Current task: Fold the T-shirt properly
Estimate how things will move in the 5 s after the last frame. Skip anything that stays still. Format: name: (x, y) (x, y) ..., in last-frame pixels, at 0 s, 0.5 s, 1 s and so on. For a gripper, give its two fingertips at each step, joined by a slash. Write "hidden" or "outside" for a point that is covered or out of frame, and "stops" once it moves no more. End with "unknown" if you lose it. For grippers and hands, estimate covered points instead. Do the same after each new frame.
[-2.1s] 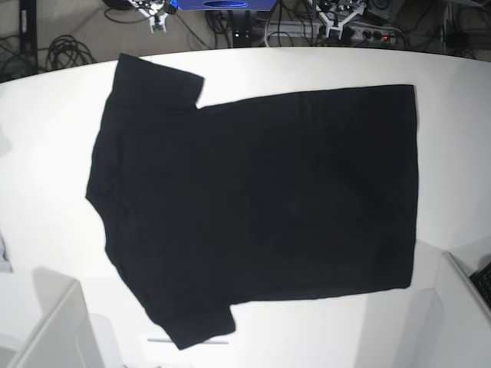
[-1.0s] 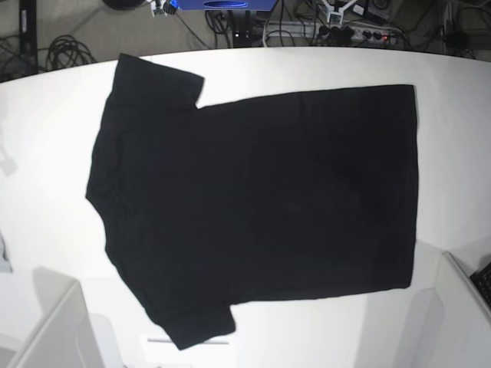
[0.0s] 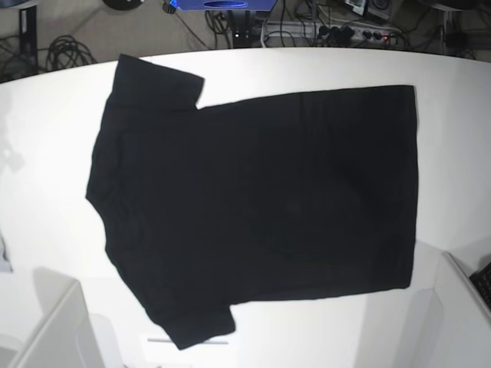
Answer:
robot's left gripper: (350, 5)/(350, 5) (371, 34)/(371, 34) (366, 58)/(366, 58) (414, 89)/(399, 88) (445, 97)/(432, 97) (439, 97)/(426, 98) (423, 87)/(410, 86) (426, 86)/(414, 87) (420, 84)/(403, 86) (420, 93)/(404, 97) (406, 100)/(398, 102)
robot's right gripper: outside (119, 19)/(119, 19) (121, 75)/(100, 69) (115, 121)/(101, 109) (105, 104)/(95, 89) (130, 102)/(119, 94) (127, 94)/(126, 93) stops

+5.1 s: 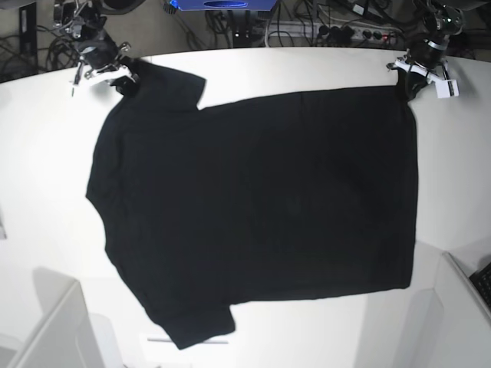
black T-shirt: (250, 198) (252, 191) (255, 180) (258, 183) (259, 194) (260, 203) (261, 212) stops
robot's left gripper: (401, 100)/(400, 100) (401, 92)/(400, 93) (413, 79)/(412, 80) (414, 101)/(413, 101) (416, 123)/(415, 123) (430, 140)/(429, 140) (427, 162)/(426, 162) (426, 169)/(425, 170) (443, 166)/(417, 173) (474, 112)/(448, 122) (456, 109)/(430, 118)
robot's right gripper: (127, 94)/(127, 94) (126, 82)/(126, 81) (127, 76)/(127, 76) (129, 110)/(128, 110) (137, 161)/(137, 160) (139, 186)/(139, 186) (141, 214)/(141, 214) (143, 216)/(143, 215) (146, 222)/(134, 210) (103, 165)/(94, 149) (104, 166)/(97, 147)

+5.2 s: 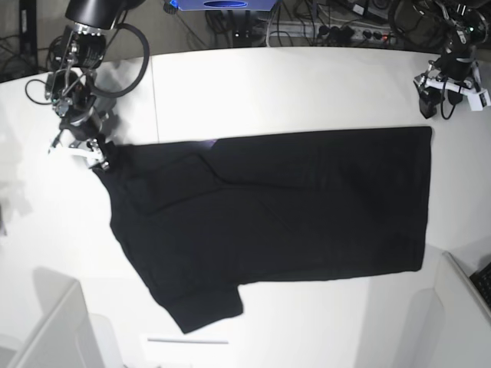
black T-shirt: (262, 215) (262, 215) (262, 215) (262, 205) (262, 190) (262, 174) (262, 161) (261, 149) stops
robot's left gripper: (450, 108)/(426, 119) (439, 127)/(417, 139) (431, 141)/(413, 155) (417, 146)/(416, 147) (419, 132)/(418, 132) (422, 107)/(421, 107) (420, 85)/(419, 85) (418, 80)/(417, 80) (427, 76)/(417, 77) (482, 89)/(461, 93) (464, 119)/(463, 119)
robot's right gripper: (104, 170)/(97, 151) (104, 170)/(97, 150) (108, 171)/(100, 152) (106, 161)/(106, 160) (104, 149)/(104, 147) (101, 117)/(101, 115) (101, 91)/(100, 90) (100, 84)/(99, 83) (105, 91)/(95, 77) (72, 102)/(62, 85) (119, 192)/(104, 180)

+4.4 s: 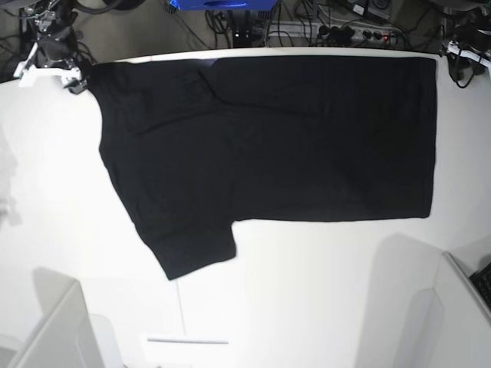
robot's left gripper: (473, 78)/(454, 83) (468, 119)/(467, 119) (466, 120)/(465, 120) (466, 118)/(465, 118) (477, 113)/(477, 113) (477, 113)/(477, 113) outside/(467, 139) (480, 186)/(455, 189) (453, 214)/(430, 219) (433, 219)/(411, 226) (434, 220)/(412, 228)
robot's right gripper: (74, 95)/(65, 79) (115, 169)/(101, 157) (128, 227)/(114, 213) (138, 266)/(117, 251) (166, 258)/(143, 249) (165, 251)/(148, 247) (158, 247)/(157, 246) stops

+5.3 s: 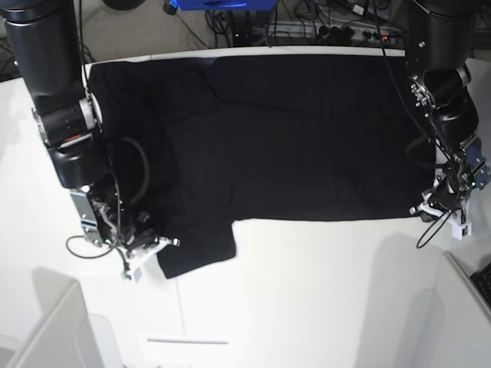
black T-shirt: (261, 147) (261, 147) (260, 146) (259, 146) (257, 138) (255, 130) (255, 120) (257, 113) (257, 108) (258, 104) (260, 103)
robot's left gripper: (427, 219)/(422, 221) (419, 219)/(418, 219) (428, 209)/(427, 209) (427, 214)/(426, 214) (438, 199)/(436, 199) (429, 176)/(428, 176) (443, 166)/(442, 166) (440, 151)/(439, 151) (437, 142)/(436, 142) (438, 139)/(437, 139) (448, 127)/(447, 126)
robot's right gripper: (158, 247)/(157, 246) (158, 248)/(157, 247) (155, 249)/(154, 248) (151, 248)/(150, 248) (144, 236)/(143, 235) (129, 220)/(128, 220) (119, 200)/(118, 200) (116, 188)/(115, 188) (109, 166)/(108, 166) (103, 150)/(103, 150) (106, 124)/(105, 124)

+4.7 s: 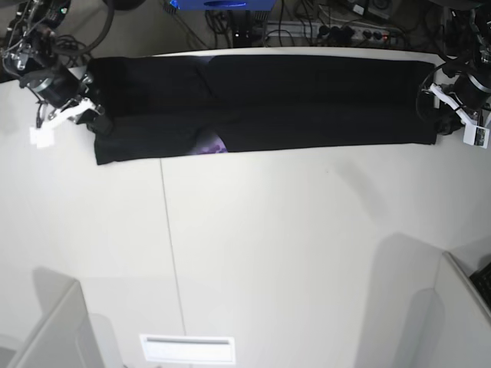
black T-shirt: (259, 103) (261, 102) (263, 101) (262, 100) (262, 100) (262, 100) (262, 100) (264, 111) (267, 129) (269, 136) (269, 136)
robot's left gripper: (438, 133)/(436, 133) (446, 123)/(445, 123) (446, 116)/(444, 116) (444, 103)/(443, 103) (441, 97)/(439, 97) (455, 107)/(429, 101) (427, 109)/(427, 109) (420, 102)/(420, 102) (429, 136)/(429, 136) (443, 150)/(443, 150) (464, 136)/(464, 136)
robot's right gripper: (102, 138)/(101, 138) (105, 118)/(104, 117) (122, 109)/(121, 109) (119, 112)/(118, 112) (117, 112)/(116, 112) (99, 110)/(87, 102) (115, 122)/(115, 122) (119, 119)/(119, 119) (121, 154)/(121, 154) (114, 193)/(114, 193) (109, 188)/(109, 188)

